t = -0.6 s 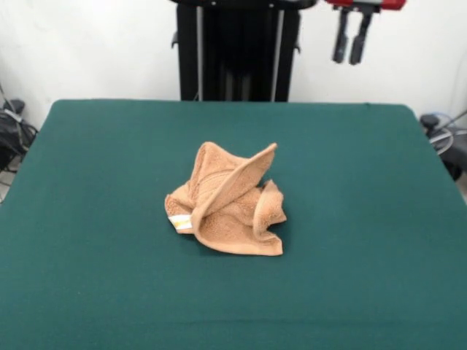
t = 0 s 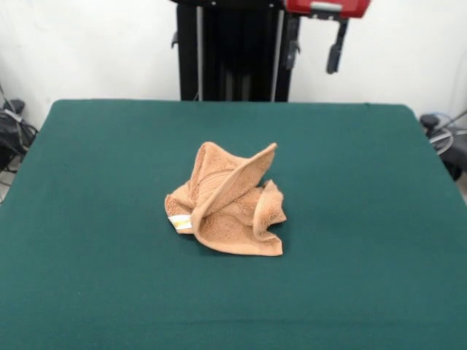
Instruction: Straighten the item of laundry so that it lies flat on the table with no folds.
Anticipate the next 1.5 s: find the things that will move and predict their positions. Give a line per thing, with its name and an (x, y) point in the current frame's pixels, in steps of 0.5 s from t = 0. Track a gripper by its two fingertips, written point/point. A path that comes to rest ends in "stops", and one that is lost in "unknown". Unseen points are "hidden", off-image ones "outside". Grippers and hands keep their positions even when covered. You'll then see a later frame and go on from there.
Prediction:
gripper: (327, 72)/(295, 69) (312, 110)/(282, 107) (283, 165)/(256, 159) (254, 183)/(228, 176)

